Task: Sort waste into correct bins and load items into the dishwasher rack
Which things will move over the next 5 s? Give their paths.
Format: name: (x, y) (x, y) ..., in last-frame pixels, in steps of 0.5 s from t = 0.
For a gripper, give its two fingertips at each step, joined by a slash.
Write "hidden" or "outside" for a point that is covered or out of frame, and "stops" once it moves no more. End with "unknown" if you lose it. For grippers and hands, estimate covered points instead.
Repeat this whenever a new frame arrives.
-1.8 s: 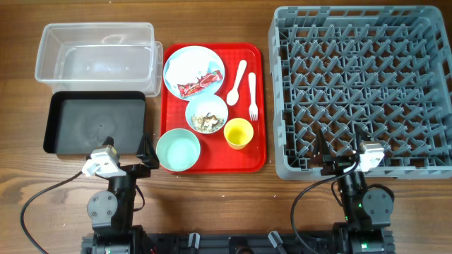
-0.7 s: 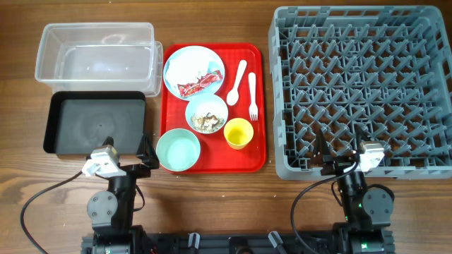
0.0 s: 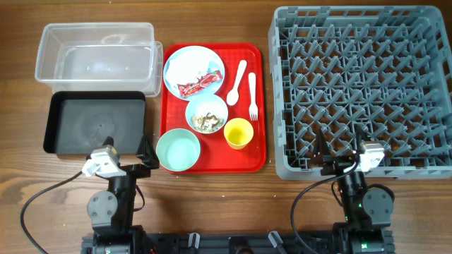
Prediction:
crumpled white napkin: (188, 68) (188, 68) (188, 68) (188, 68) (188, 68) (188, 68) (188, 68) (164, 60) (140, 51) (121, 54) (120, 64)
robot's left gripper: (112, 137)/(146, 132) (112, 136)/(146, 131) (103, 122)/(141, 120) (103, 74)/(140, 63) (163, 52)/(198, 48) (180, 64)/(210, 66) (183, 70)/(205, 73) (198, 72)/(198, 72) (160, 31)/(160, 31) (106, 44)/(140, 42) (148, 35)/(180, 43)
robot's right gripper: (319, 130)/(356, 127) (323, 127)/(362, 123) (327, 117)/(371, 111) (311, 69)/(352, 56) (307, 66)/(345, 56) (306, 72)/(344, 63) (305, 73)/(341, 64) (304, 74)/(340, 65) stops

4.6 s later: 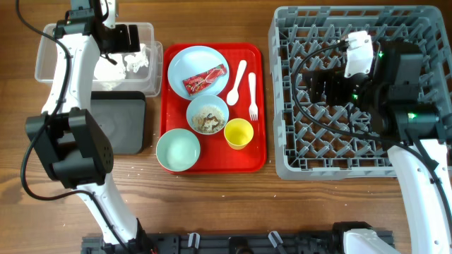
red candy wrapper: (205, 79) (204, 79) (204, 79) (197, 78) (181, 76) (147, 72) (120, 68) hidden (120, 68) stops
light blue bowl: (208, 114) (208, 114) (208, 114) (208, 114) (208, 114) (208, 114) (208, 114) (208, 114) (208, 114) (210, 114) (200, 102)
rice and food scraps: (208, 120) (208, 120) (208, 120) (208, 120) (208, 120) (208, 120) (208, 120) (208, 120) (208, 120) (211, 119) (202, 107)
robot's left gripper: (105, 43)/(138, 42) (167, 39)/(198, 50) (191, 71)/(215, 82) (200, 74)/(206, 77) (187, 67)/(187, 67) (115, 41)/(120, 40) (109, 49)/(136, 43) (186, 72)/(211, 66) (226, 106)/(241, 103) (231, 110)/(231, 110) (220, 94)/(220, 94)

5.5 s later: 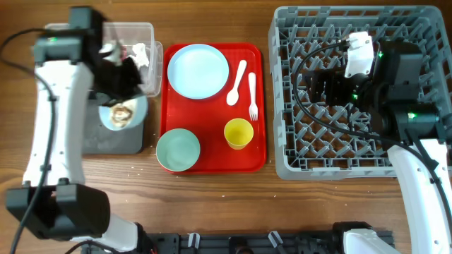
light blue bowl: (123, 110) (103, 120) (94, 112) (91, 109) (98, 88) (138, 70) (198, 106) (195, 111) stops
rice and food scraps: (123, 113) (100, 129) (98, 134) stops
yellow cup: (239, 133) (239, 133) (239, 133) (239, 133) (239, 133) (239, 133) (239, 133) (239, 133) (239, 133) (243, 127) (237, 91)
robot's left gripper: (141, 93)/(141, 93) (107, 109)/(107, 109) (86, 105)/(86, 105) (80, 103)/(80, 103) (86, 83)/(86, 83) (132, 56)/(132, 56) (209, 101)/(209, 101) (203, 109)/(213, 107) (215, 116)/(235, 117) (232, 129)/(232, 129) (223, 82)/(223, 82)
robot's right gripper: (304, 75)/(340, 68) (304, 75)/(340, 68) (304, 74)/(340, 69) (304, 75)/(340, 69) (304, 74)/(340, 69) (304, 75)/(339, 69) (304, 76)/(339, 70) (304, 76)/(339, 70) (304, 76)/(339, 70) (303, 76)/(338, 71) (271, 77)/(288, 68)

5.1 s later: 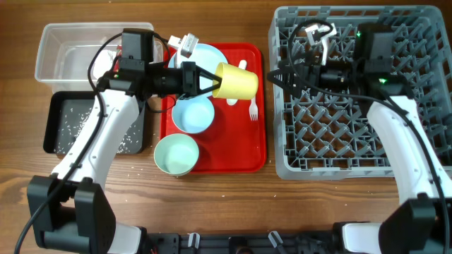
light blue bowl: (193, 114) (193, 114) (193, 114) (193, 114) (193, 114) (193, 114) (193, 114) (193, 114) (197, 110) (208, 99) (268, 49)
yellow cup: (235, 82) (256, 85) (280, 89) (304, 92) (308, 123) (308, 141) (304, 140) stops
robot's left gripper: (224, 83)/(224, 83) (227, 80)/(227, 80) (226, 81)/(228, 79) (207, 72)/(216, 66) (163, 73)/(181, 67) (144, 80)/(165, 72) (141, 81)/(166, 72) (109, 86)/(137, 72) (97, 100)/(130, 80) stops
robot's right gripper: (268, 77)/(278, 65) (239, 92)/(238, 77) (240, 84)/(241, 75) (301, 97)/(320, 101) (304, 139)/(328, 144) (299, 139)/(322, 144) (291, 116)/(320, 122) (229, 83)/(250, 84) (211, 109)/(223, 109) (221, 111)/(221, 111) (343, 8)/(343, 8)

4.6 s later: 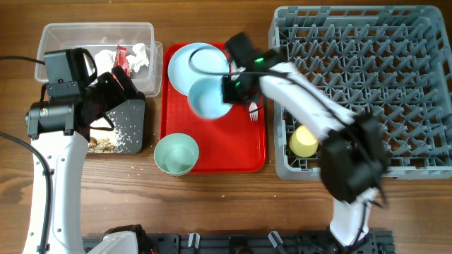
light blue bowl: (210, 97) (283, 37) (323, 9) (315, 22) (310, 26) (304, 28) (295, 32) (290, 38) (288, 40) stops
mint green bowl: (177, 154) (177, 154) (177, 154) (177, 154) (177, 154) (177, 154) (177, 154) (177, 154) (177, 154) (176, 154) (213, 130)
robot's right gripper: (231, 98)/(231, 98) outside (328, 9)/(328, 9) (322, 17)/(322, 17) (314, 22)/(315, 22) (305, 25)/(307, 23) (304, 33)/(311, 26) (280, 58)/(307, 39) (221, 80)/(244, 69) (188, 149)/(201, 148) (221, 128)/(221, 128)

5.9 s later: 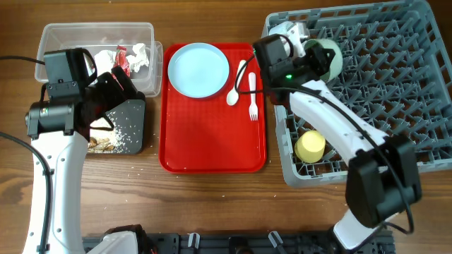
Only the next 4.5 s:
mint green bowl: (325, 60) (307, 75) (295, 90) (293, 91) (293, 91) (293, 91) (293, 91) (294, 90) hidden (294, 90)
robot's right gripper: (332, 53)/(332, 53) (300, 66)/(309, 57) (269, 69)/(294, 48) (233, 83)/(245, 76) (263, 109)/(265, 109) (296, 129)/(296, 129) (295, 135)/(295, 135) (289, 134)/(289, 134) (248, 76)/(286, 68) (218, 60)/(239, 63)

